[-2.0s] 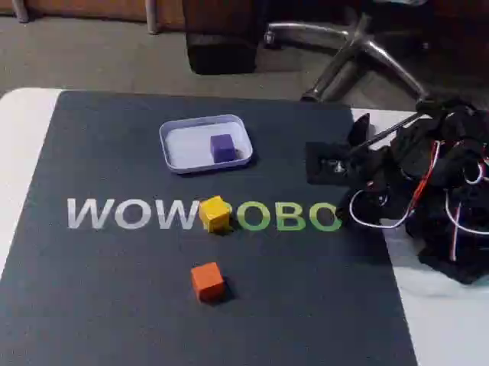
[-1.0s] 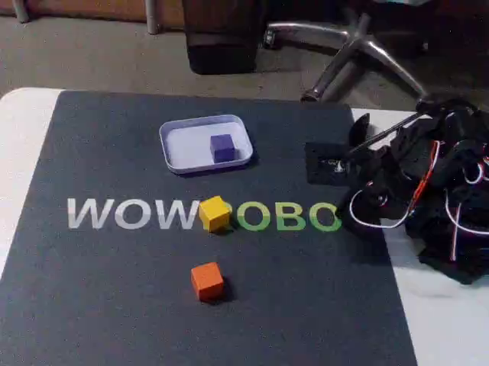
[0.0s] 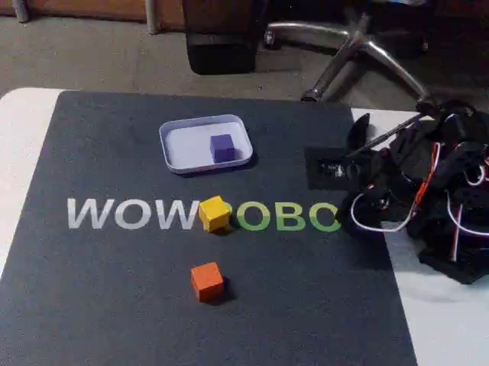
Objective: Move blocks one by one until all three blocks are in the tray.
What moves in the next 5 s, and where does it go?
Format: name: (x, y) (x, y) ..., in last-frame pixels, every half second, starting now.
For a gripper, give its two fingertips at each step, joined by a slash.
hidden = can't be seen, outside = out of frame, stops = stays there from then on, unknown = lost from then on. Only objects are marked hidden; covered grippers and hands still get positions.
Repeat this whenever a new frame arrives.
orange cube: (207, 282) (207, 282) (207, 282) (207, 282) (207, 282) (207, 282) (207, 282) (206, 281) (204, 280) (194, 269) (179, 209)
gripper: (339, 222)/(339, 222) (324, 220)/(324, 220) (351, 177)/(352, 177) (273, 227)/(273, 228) (259, 230)/(262, 239) (247, 234)/(255, 257) (234, 250)/(248, 282) (221, 253)/(233, 286) (207, 264)/(219, 297) (202, 266)/(207, 284) (181, 208)/(175, 224)

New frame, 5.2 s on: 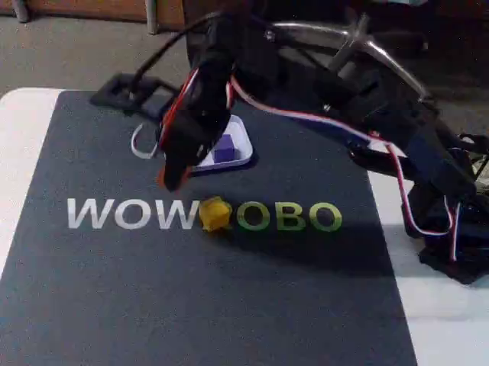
orange cube: (173, 175) (187, 126) (188, 122) (183, 144) stops
yellow cube: (215, 213) (215, 213) (215, 213) (215, 213) (215, 213) (215, 213) (215, 213) (215, 213) (215, 213) (214, 213) (206, 197)
gripper: (182, 174)/(172, 187) (195, 115)/(183, 123) (201, 106)/(185, 117) (193, 115)/(177, 139) (189, 153)/(195, 186) (220, 167)/(237, 198) (224, 184)/(244, 215) (212, 192)/(232, 224) (214, 201)/(230, 226) (203, 212)/(216, 236) (208, 196)/(212, 211)

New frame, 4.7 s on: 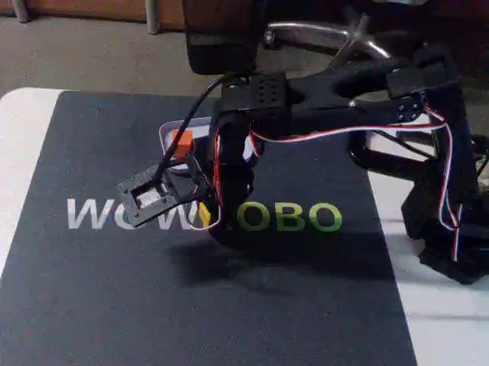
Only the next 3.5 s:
yellow cube: (214, 213) (200, 187) (198, 146) (204, 112) (204, 130) (202, 133) stops
gripper: (202, 213)/(210, 228) (202, 183)/(201, 198) (184, 132)/(175, 143) (198, 105)/(188, 115) (211, 106)/(194, 125) (248, 113)/(241, 142) (305, 193)/(305, 193) (340, 240)/(340, 240)

